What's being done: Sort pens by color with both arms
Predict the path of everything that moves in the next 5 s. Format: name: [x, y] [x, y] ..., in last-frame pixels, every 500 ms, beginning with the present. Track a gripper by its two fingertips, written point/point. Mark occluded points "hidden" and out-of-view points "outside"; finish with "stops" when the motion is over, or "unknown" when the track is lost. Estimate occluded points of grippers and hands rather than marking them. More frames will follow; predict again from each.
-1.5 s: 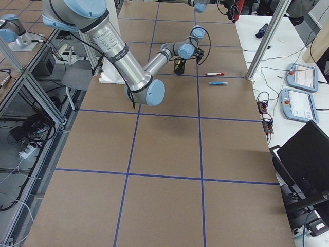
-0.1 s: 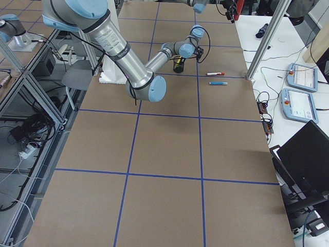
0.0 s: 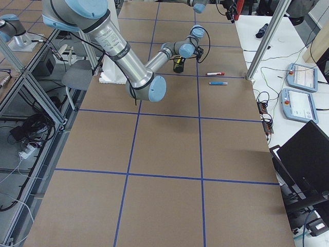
green highlighter pen: [179, 62] [179, 61] [179, 61] [179, 61] [179, 61] [179, 61] [179, 61] [179, 61] [182, 60] [199, 51] [212, 47]
robot's right gripper: [182, 60]/[180, 64] [184, 59]/[183, 64] [184, 58]/[182, 62] [184, 59]/[182, 63] [183, 59]/[181, 63] [182, 59]/[180, 63] [181, 60]/[180, 62] [180, 58]/[180, 60] [184, 51]/[183, 53] [197, 43]/[197, 46] [215, 42]/[215, 45]

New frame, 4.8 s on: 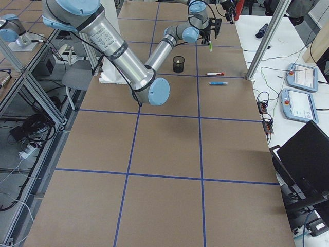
green highlighter pen: [210, 45] [215, 50] [220, 55] [225, 60] [223, 61] [222, 62] [218, 67] hidden hidden hidden hidden
robot's left gripper: [235, 17]/[232, 24] [233, 18]/[231, 25] [232, 19]/[229, 26] [232, 20]/[229, 27] [231, 21]/[229, 29] [231, 21]/[229, 29] [230, 23]/[228, 30] [228, 29]/[226, 36] [219, 32]/[214, 38] [207, 40]/[200, 45] [199, 48]/[189, 53]
robot's right gripper: [208, 42]/[208, 44] [221, 46]/[221, 49] [224, 51]/[224, 53] [221, 57]/[221, 58] [221, 58]/[221, 60] [219, 59]/[220, 60] [218, 49]/[220, 56] [229, 49]/[231, 59] [236, 57]/[237, 69] [237, 67]/[237, 80] [236, 75]/[234, 88]

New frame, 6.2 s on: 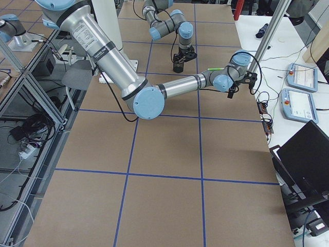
yellow highlighter pen: hidden hidden hidden hidden hidden hidden hidden hidden [178, 52] [189, 51] [202, 49]
robot's left gripper: [188, 58]/[178, 63] [183, 60]/[172, 64] [180, 61]/[171, 64] [180, 61]/[173, 64] [179, 61]/[174, 63] [178, 62]/[175, 63] [177, 61]/[175, 62] [177, 58]/[175, 59] [178, 49]/[176, 50] [184, 41]/[182, 42] [201, 41]/[200, 42]

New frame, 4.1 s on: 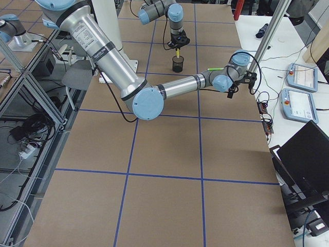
yellow highlighter pen: [178, 52] [192, 50] [205, 48] [219, 46] [225, 49] [227, 52] [226, 55] [224, 59] [218, 65] hidden hidden
robot's left gripper: [179, 48]/[177, 49] [188, 40]/[185, 41] [204, 41]/[202, 43] [216, 40]/[215, 42] [222, 44]/[221, 46] [221, 48]/[221, 50] [220, 53]/[220, 54] [220, 54]/[220, 55] [219, 50]/[219, 57] [223, 44]/[224, 51] [223, 45]/[222, 51]
robot's right gripper: [233, 84]/[230, 97] [233, 83]/[230, 95] [234, 82]/[230, 95] [234, 81]/[231, 94] [234, 80]/[231, 93] [234, 80]/[231, 93] [234, 80]/[231, 93] [234, 80]/[231, 93] [235, 79]/[233, 92] [233, 76]/[234, 89] [230, 80]/[229, 93]

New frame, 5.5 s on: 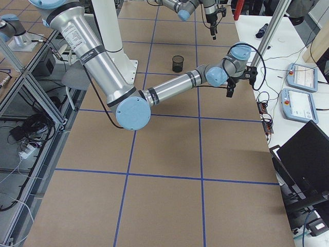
robot's left gripper: [216, 34]/[214, 40] [211, 21]/[211, 24] [210, 13]/[208, 17] [201, 8]/[201, 14] [196, 2]/[196, 8] outside/[193, 2] outside/[194, 4] outside/[194, 1] outside outside outside
robot's right gripper: [230, 83]/[228, 96] [228, 99]/[230, 114] [221, 118]/[227, 135] [203, 149]/[208, 166] [185, 170]/[189, 188] [181, 174]/[185, 192] [187, 163]/[188, 180] [187, 155]/[186, 173] [186, 155]/[186, 172] stops

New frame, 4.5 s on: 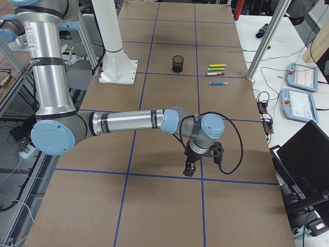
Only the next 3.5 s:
robot's right gripper: [186, 155]/[185, 173] [185, 156]/[184, 173] [180, 160]/[178, 179] [183, 160]/[181, 178] [186, 159]/[184, 177] stops

